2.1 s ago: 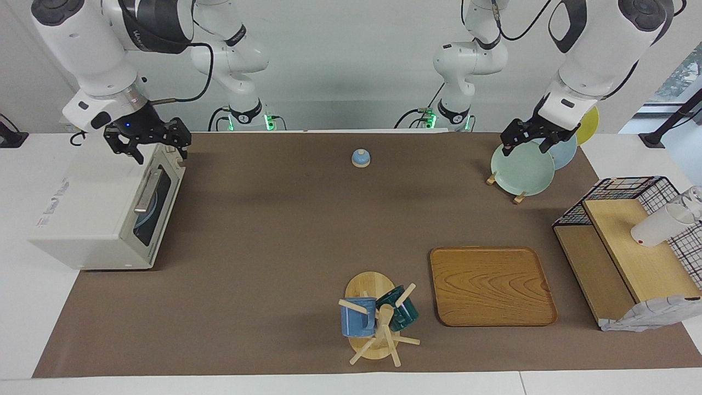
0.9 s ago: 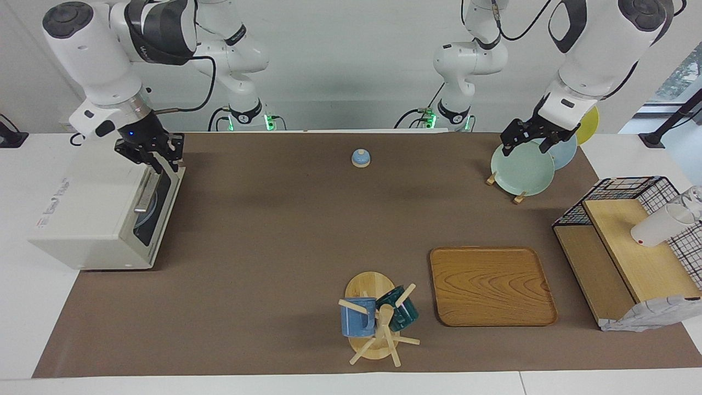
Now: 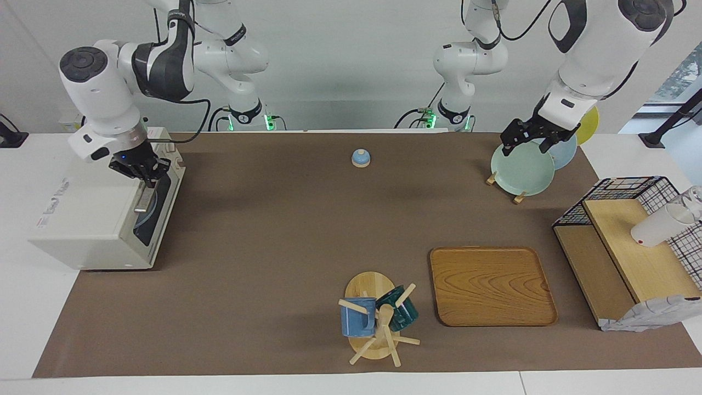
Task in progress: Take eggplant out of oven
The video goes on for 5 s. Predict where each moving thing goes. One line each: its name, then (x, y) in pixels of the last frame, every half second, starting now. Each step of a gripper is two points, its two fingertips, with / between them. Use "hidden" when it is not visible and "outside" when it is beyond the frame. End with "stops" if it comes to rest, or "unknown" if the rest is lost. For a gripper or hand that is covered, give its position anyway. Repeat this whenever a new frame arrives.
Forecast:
toaster oven door: (155, 204) (155, 204) (156, 204) (161, 204) (170, 206) (181, 212) (187, 217) (190, 220) stops
robot's right gripper: (151, 185)/(152, 185) (150, 190)/(150, 190) (152, 191)/(153, 191) (169, 195)/(170, 195) (190, 205)/(191, 205) (209, 217)/(209, 217) (216, 223)/(216, 223) (221, 228)/(221, 228) (225, 230)/(225, 230) (233, 226)/(233, 226) (183, 208)/(197, 210)

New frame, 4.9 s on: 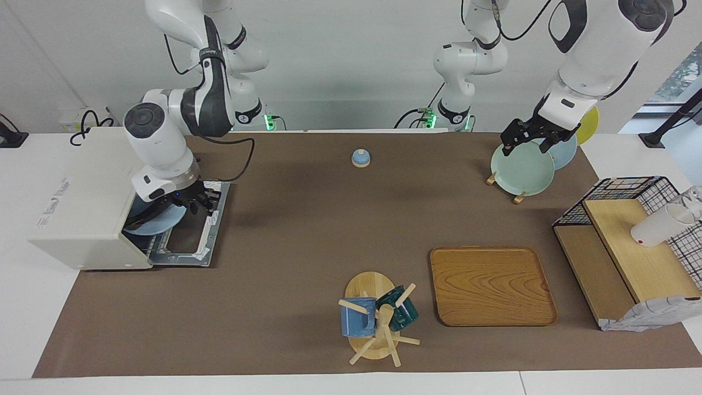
light blue plate: (155, 207) (155, 207) (155, 207) (155, 207) (154, 207) (153, 210) (196, 208) (253, 196) (335, 195) (360, 215) (363, 218)
dark purple eggplant: (151, 208) (151, 208) (151, 208) (151, 209) (151, 210) (150, 215) (196, 209) (253, 194) (337, 192) (359, 212) (364, 215)
robot's left gripper: (508, 153)/(542, 150) (508, 153)/(542, 150) (508, 153)/(542, 150) (509, 154)/(543, 151) (509, 155)/(544, 152) (510, 155)/(544, 152) (511, 156)/(545, 153) (515, 163)/(550, 159) (524, 189)/(557, 185) (533, 210)/(566, 206) (530, 212)/(564, 209)
robot's right gripper: (194, 212)/(209, 213) (175, 206)/(189, 208) (179, 214)/(191, 215) (180, 214)/(192, 215) (181, 214)/(190, 215) (183, 212)/(185, 212) (227, 202)/(227, 202) (284, 190)/(285, 190) (364, 189)/(365, 189) (388, 207)/(388, 207) (389, 209)/(395, 207)

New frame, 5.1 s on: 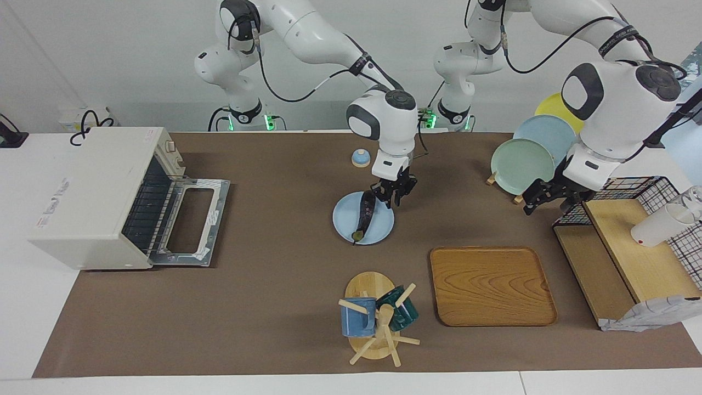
toaster oven door: (191, 222) (191, 222) (191, 222) (191, 222) (191, 222) (191, 222) (188, 218) (169, 206) (156, 204) stops
dark purple eggplant: (365, 215) (371, 219) (372, 219) (372, 219) (372, 219) (372, 219) (372, 219) (372, 219) (370, 221) (371, 221) (410, 231)
robot's left gripper: (530, 212)/(563, 209) (510, 213)/(545, 212) (436, 207)/(470, 214) (382, 203)/(412, 214) (363, 210)/(390, 222) (360, 210)/(386, 222) (360, 210)/(386, 222) (358, 210)/(383, 221) (363, 214)/(377, 220) (366, 215)/(376, 219) (400, 218)/(413, 221)
robot's right gripper: (389, 209)/(397, 206) (349, 206)/(349, 206) (253, 215)/(253, 215) (235, 224)/(236, 224) (228, 226)/(228, 226) (222, 228)/(222, 228) (219, 225)/(219, 224) (187, 203)/(187, 203) (152, 193)/(152, 193) (154, 177)/(155, 177) (171, 164)/(178, 163)

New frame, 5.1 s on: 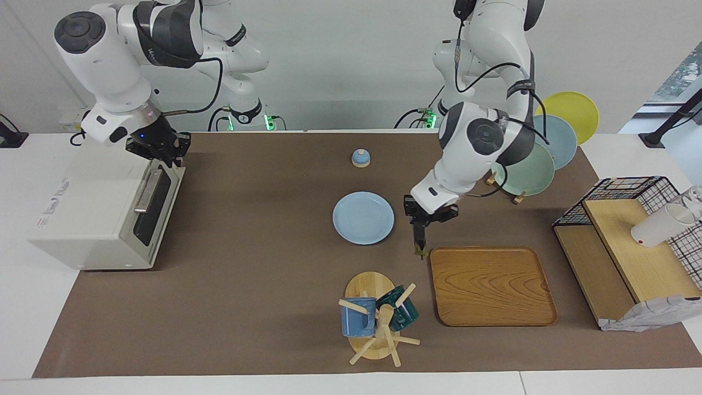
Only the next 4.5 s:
dark purple eggplant: (419, 233) (479, 261) (500, 280) (500, 288) stops
robot's left gripper: (412, 222)/(425, 224) (475, 248)/(488, 248) (486, 271)/(498, 269) (490, 279)/(502, 278) (486, 280)/(504, 278) (503, 254)/(535, 251) (516, 177)/(551, 175) (503, 152)/(536, 149) (507, 151)/(541, 147) (506, 148)/(540, 144)
robot's right gripper: (171, 165)/(178, 164) (154, 164)/(187, 161) stops

